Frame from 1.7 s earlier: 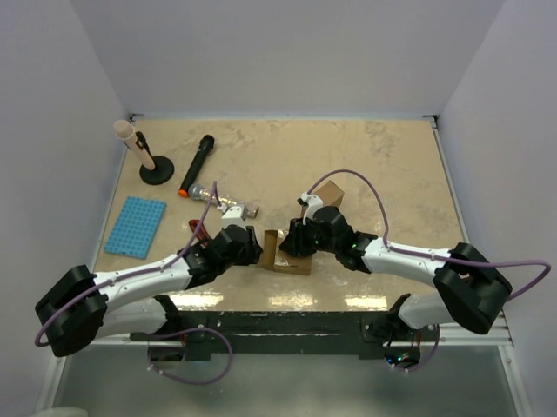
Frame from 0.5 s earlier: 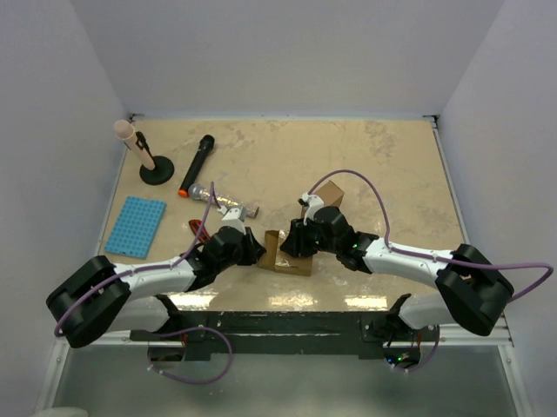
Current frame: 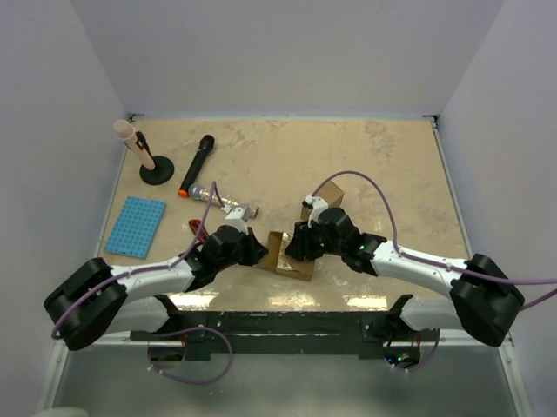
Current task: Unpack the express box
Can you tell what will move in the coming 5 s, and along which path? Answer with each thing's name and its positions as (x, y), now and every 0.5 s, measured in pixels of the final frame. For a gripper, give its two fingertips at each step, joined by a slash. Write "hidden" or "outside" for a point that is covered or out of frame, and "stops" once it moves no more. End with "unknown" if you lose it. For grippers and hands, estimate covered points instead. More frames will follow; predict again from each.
taped cardboard box: (288, 255) (284, 233) (281, 221) (276, 222) (267, 223) (258, 226) (257, 228) (257, 228) (257, 229) (260, 230) (262, 231)
small clear bottle with black cap: hidden hidden (279, 224) (275, 227) (270, 231) (270, 234) (272, 234) hidden hidden (275, 180) (283, 179)
small round black jar: hidden hidden hidden hidden (285, 240) (287, 239) (289, 238) (289, 238) (290, 238) (294, 237) (297, 238)
robot's left gripper: (267, 249)/(267, 249) (262, 208)/(262, 208) (263, 211)/(263, 211) (251, 215)/(251, 215) (233, 219)/(233, 219) (217, 226)/(217, 226) (211, 231)/(211, 231) (211, 232)/(211, 232) (213, 230)/(213, 230) (216, 232)/(216, 232) (220, 234)/(220, 234)
robot's right gripper: (285, 251)/(295, 248) (283, 238)/(299, 232) (285, 233)/(302, 229) (289, 236)/(305, 232) (279, 231)/(294, 226) (266, 222)/(282, 217) (267, 232)/(283, 226) (264, 235)/(276, 230) (265, 224)/(275, 220) (273, 178)/(284, 175) (280, 181)/(290, 180)

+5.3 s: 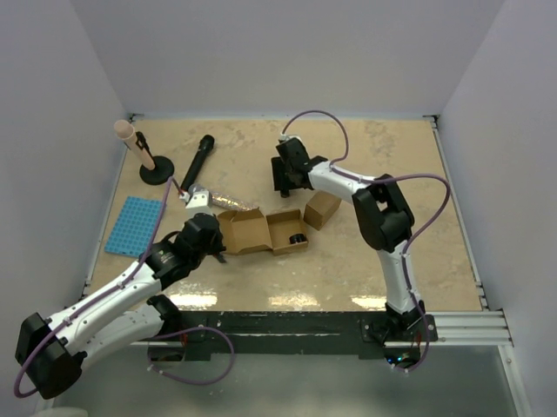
taped cardboard box: (263, 231) (264, 233) (265, 234) (266, 235) (267, 237) (269, 238) (269, 239) (271, 240) (273, 242) stops
small clear bottle with black cap: (283, 184) (283, 184) (283, 184) (283, 184) (283, 184) (283, 184) hidden (286, 183) (302, 179) (325, 171) (341, 169)
robot's left gripper: (221, 235)/(221, 235) (222, 238)/(222, 238) (223, 240)/(223, 240) (224, 240)/(224, 240) (225, 241)/(225, 241) (226, 241)/(226, 241) (226, 241)/(226, 241) (228, 243)/(228, 243) (229, 245)/(229, 245) stops
robot's right gripper: (279, 186)/(295, 183) (270, 183)/(289, 178) (283, 235)/(301, 227) (290, 239)/(308, 232) (292, 245)/(309, 237) (292, 246)/(304, 241) (277, 208)/(291, 203) (271, 167)/(284, 164) (282, 158)/(295, 157) (280, 161)/(292, 159) (273, 164)/(284, 161)

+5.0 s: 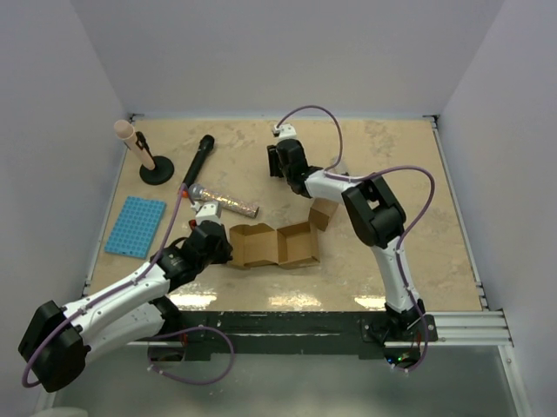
taped cardboard box: (274, 245) (275, 245) (275, 245) (276, 241) (277, 231) (267, 216) (261, 204) stops
robot's left gripper: (230, 247)/(230, 247) (231, 246)/(231, 246) (231, 246)/(231, 246) (232, 244)/(232, 244) (236, 226)/(236, 226) (225, 198)/(225, 198) (217, 199)/(233, 197) (230, 175)/(245, 174) (294, 176)/(301, 177) (310, 175)/(318, 176) (318, 185)/(325, 187)
robot's right gripper: (273, 163)/(284, 161) (274, 172)/(288, 170) (271, 183)/(294, 178) (278, 129)/(306, 129) (297, 156)/(326, 153) (305, 166)/(333, 162) (310, 175)/(341, 176) (333, 171)/(359, 178) (339, 199)/(345, 201) (332, 207)/(337, 208) (333, 214)/(338, 215)

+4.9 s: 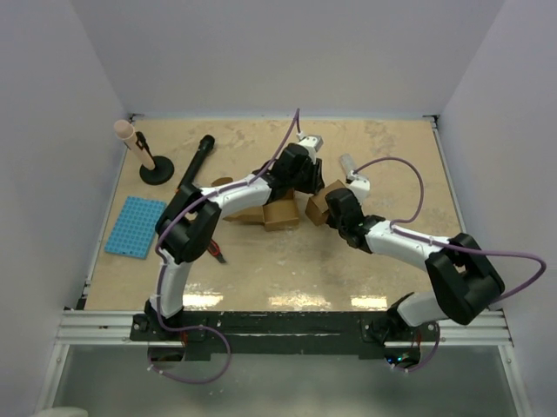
plain cardboard box: (326, 202) (325, 215) (323, 235) (309, 256) (301, 260) (300, 261) (300, 262) (293, 263) (279, 263) stops
robot's left gripper: (317, 184)/(324, 186) (311, 201)/(318, 203) (305, 235)/(312, 237) (289, 256)/(297, 258) (274, 247)/(293, 250) (287, 236)/(307, 243) (299, 252)/(321, 264) (289, 250)/(312, 259) (262, 259)/(284, 265) (247, 259)/(269, 260) (234, 262)/(251, 259)
robot's right gripper: (332, 213)/(338, 214) (337, 213)/(342, 214) (334, 226)/(339, 227) (320, 252)/(325, 253) (317, 247)/(331, 249) (327, 238)/(339, 240) (336, 225)/(347, 228) (335, 227)/(348, 230) (327, 226)/(339, 228) (287, 243)/(297, 239) (276, 255)/(284, 250)

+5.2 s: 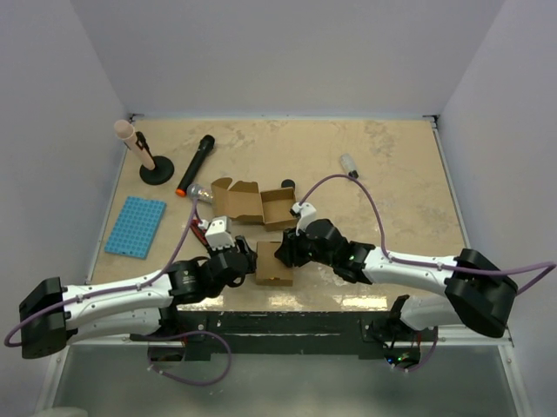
robot's left gripper: (239, 256)/(255, 253) (240, 259)/(256, 257) (238, 260)/(254, 258) (239, 259)/(253, 257) (240, 257)/(251, 254) (232, 266)/(239, 264) (236, 262)/(248, 259) (244, 259)/(257, 257) (251, 257)/(262, 256) (233, 258)/(247, 254) (228, 260)/(248, 256)
robot's right gripper: (275, 254)/(283, 250) (275, 254)/(283, 250) (274, 254)/(282, 250) (275, 254)/(282, 250) (276, 253)/(283, 250) (278, 255)/(285, 252) (277, 256)/(291, 250) (283, 255)/(297, 250) (287, 253)/(298, 250) (289, 256)/(298, 255) (293, 261)/(302, 261)

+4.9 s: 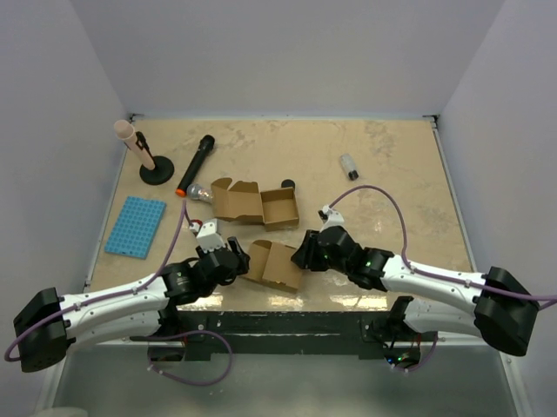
plain cardboard box: (272, 266) (272, 268) (274, 270) (276, 271) (278, 273) (280, 264) (282, 249) (285, 243) (287, 244) (280, 247) (278, 248)
robot's left gripper: (229, 260)/(247, 256) (231, 261)/(251, 257) (234, 260)/(254, 257) (241, 263)/(259, 261) (251, 266)/(261, 266) (258, 265)/(258, 265) (262, 229)/(262, 229) (270, 227)/(270, 227) (267, 229)/(267, 229) (257, 236)/(257, 236) (255, 234)/(255, 234)
robot's right gripper: (293, 261)/(302, 261) (291, 263)/(300, 263) (292, 257)/(313, 260) (281, 257)/(304, 257) (281, 262)/(303, 263) (281, 263)/(302, 263) (282, 243)/(304, 240) (286, 241)/(307, 237) (294, 242)/(315, 239) (279, 250)/(297, 243) (276, 254)/(293, 247)

